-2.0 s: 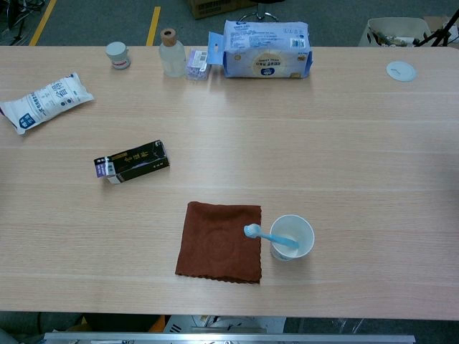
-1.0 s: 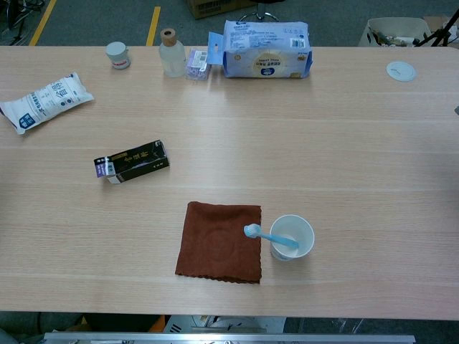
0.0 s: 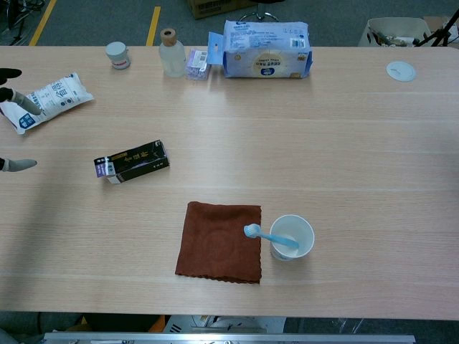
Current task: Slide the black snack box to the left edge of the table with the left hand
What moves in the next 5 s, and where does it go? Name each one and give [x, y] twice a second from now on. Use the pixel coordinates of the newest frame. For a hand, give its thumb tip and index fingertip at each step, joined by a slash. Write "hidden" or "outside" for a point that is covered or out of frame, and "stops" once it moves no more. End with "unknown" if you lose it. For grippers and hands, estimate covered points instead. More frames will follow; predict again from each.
black snack box: [133, 162] [133, 162] [133, 162] [133, 162] [133, 162] [133, 162] [133, 162] [133, 162] [131, 163] [116, 167] [109, 169]
left robot hand: [36, 163]/[40, 113] [78, 173]/[86, 128] [96, 180]/[105, 138] [108, 178]/[116, 138] [121, 179]/[127, 140] [129, 179]/[137, 141] [130, 179]/[136, 144] [128, 179]/[133, 148] [125, 180]/[127, 151] [109, 183]/[112, 155] [79, 186]/[80, 159]

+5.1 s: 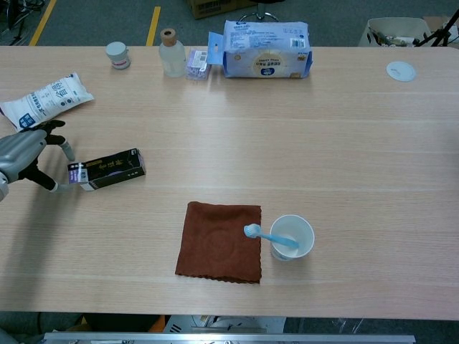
black snack box: [108, 169] [109, 169] [109, 169] [109, 169] [104, 168] [84, 171] [71, 173] [70, 173] stops
left robot hand: [73, 186]/[73, 160] [93, 181]/[98, 141] [103, 183]/[108, 145] [102, 183]/[103, 156] [95, 184]/[94, 158] [74, 187]/[73, 160] [65, 187]/[66, 148] [81, 184]/[86, 144] [94, 183]/[99, 150] [95, 183]/[98, 154] [94, 182]/[94, 156]

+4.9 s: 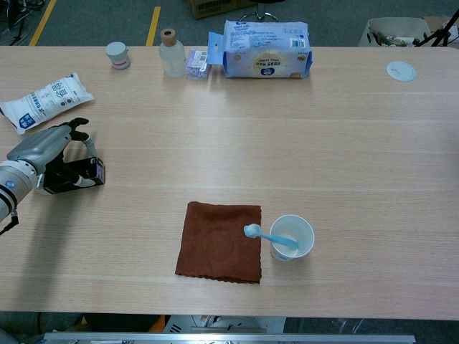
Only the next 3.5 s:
black snack box: [68, 176] [67, 172] [80, 143] [44, 101] [23, 125] [15, 187] [23, 200] [23, 200]
small dark bottle with red cap: hidden hidden [85, 153] [82, 138] [85, 134] stops
left robot hand: [95, 183]/[95, 158] [90, 178]/[90, 151] [73, 150]/[70, 118] [36, 108]/[23, 71] [20, 133]/[15, 98] [15, 191]/[20, 163] [33, 179]/[42, 129] outside

